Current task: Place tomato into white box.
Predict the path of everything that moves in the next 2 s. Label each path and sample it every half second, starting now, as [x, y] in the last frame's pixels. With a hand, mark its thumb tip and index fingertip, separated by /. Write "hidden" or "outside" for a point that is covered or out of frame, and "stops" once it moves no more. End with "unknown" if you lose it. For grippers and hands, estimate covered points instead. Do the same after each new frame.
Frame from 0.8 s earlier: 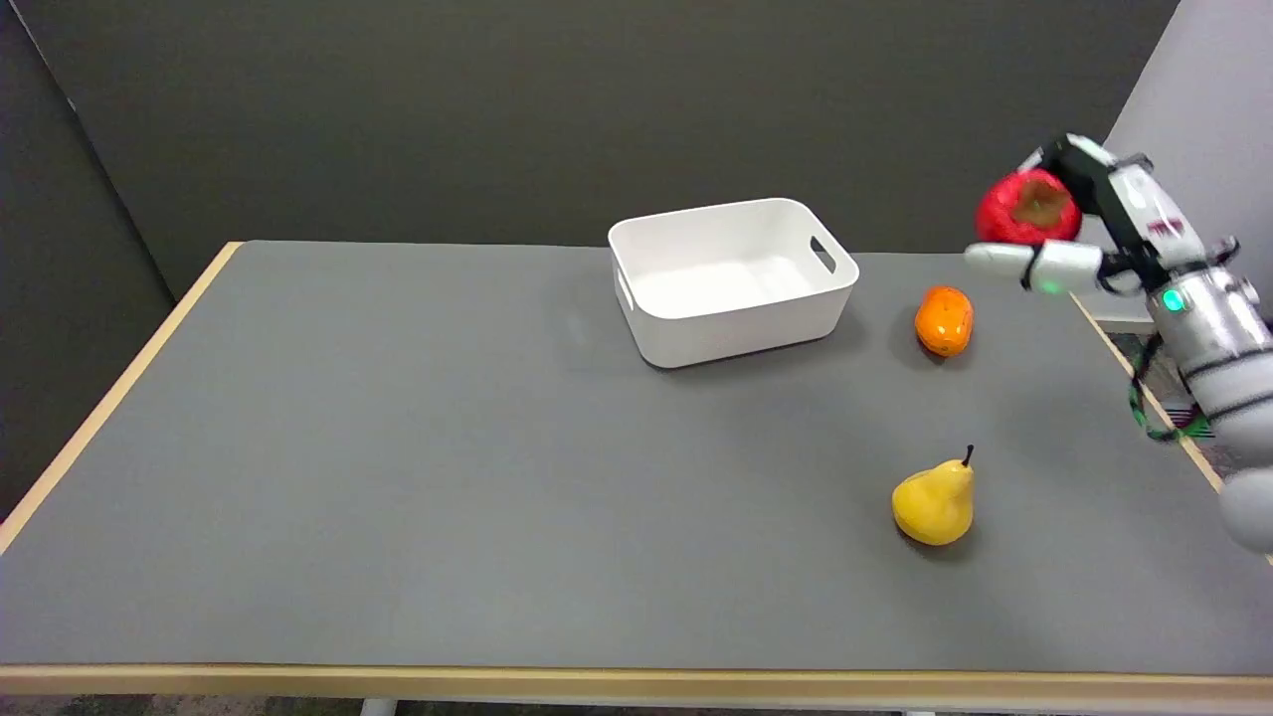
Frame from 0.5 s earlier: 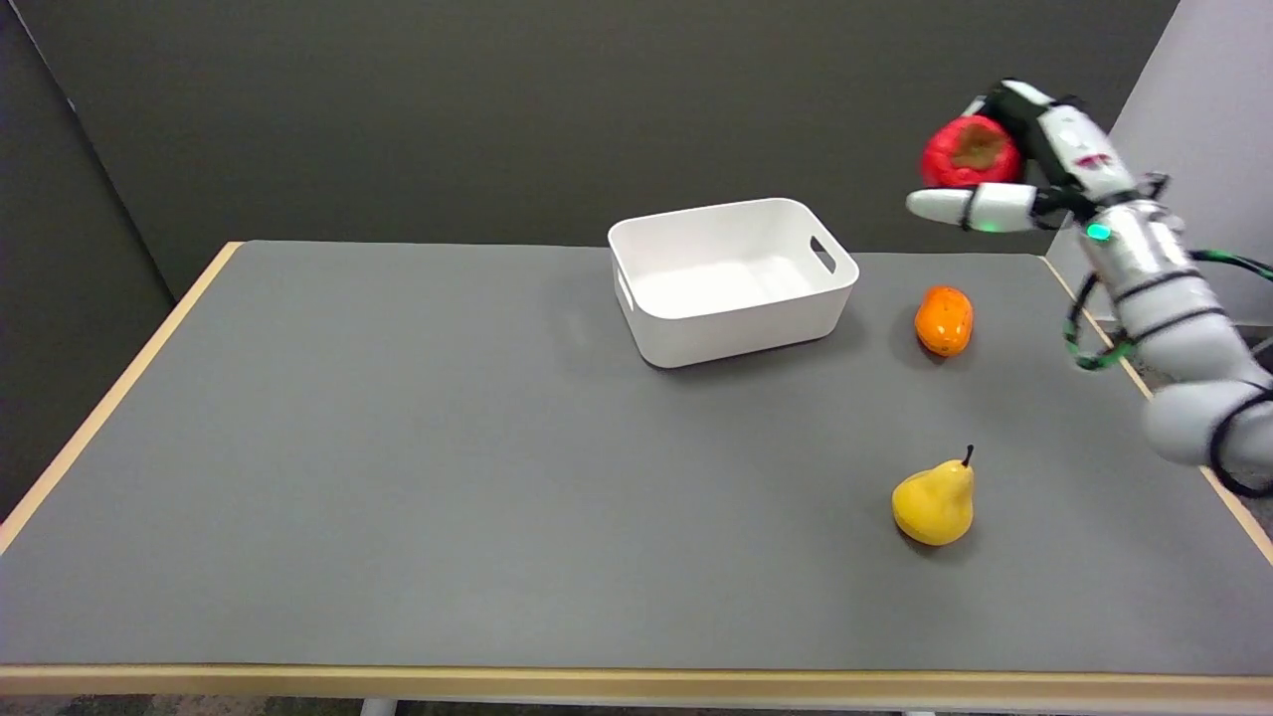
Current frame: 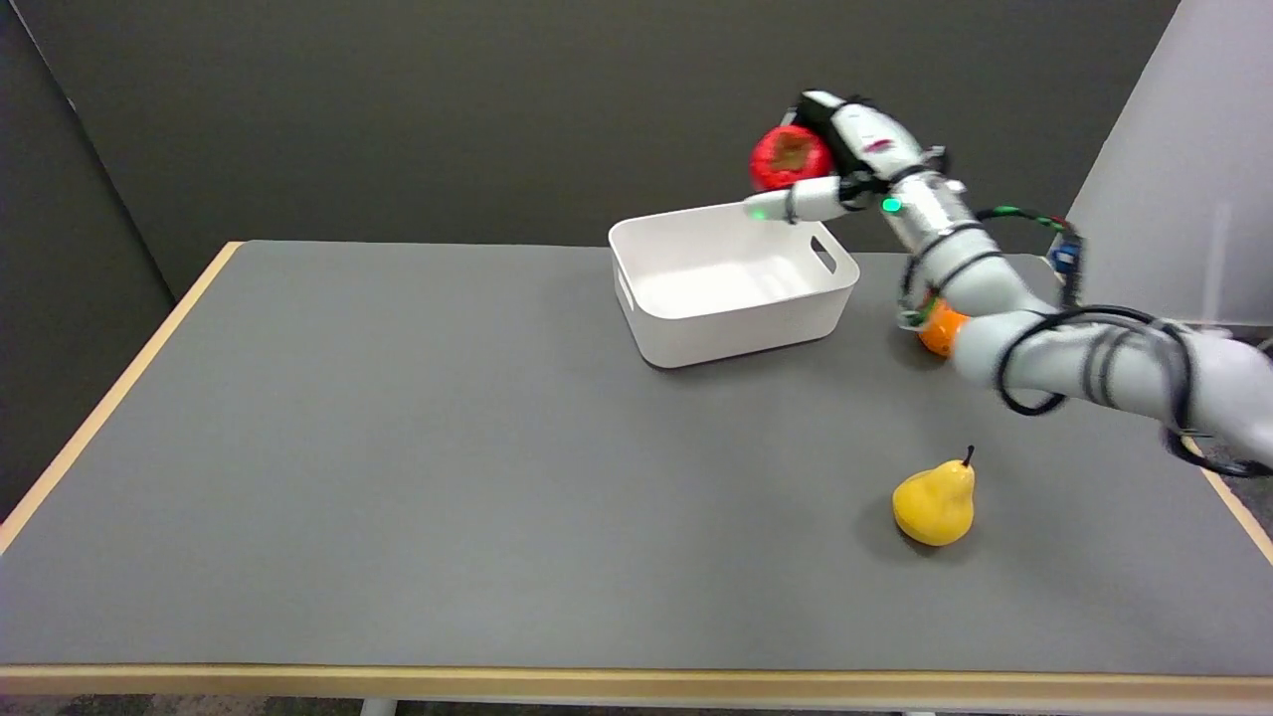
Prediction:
red tomato: [792, 161] [746, 183] [711, 230] [691, 292] [676, 312]
white robot hand: [748, 207]/[786, 121] [711, 226]/[736, 144] [695, 230]/[709, 163] [710, 210]/[718, 161] [718, 195]/[728, 145]

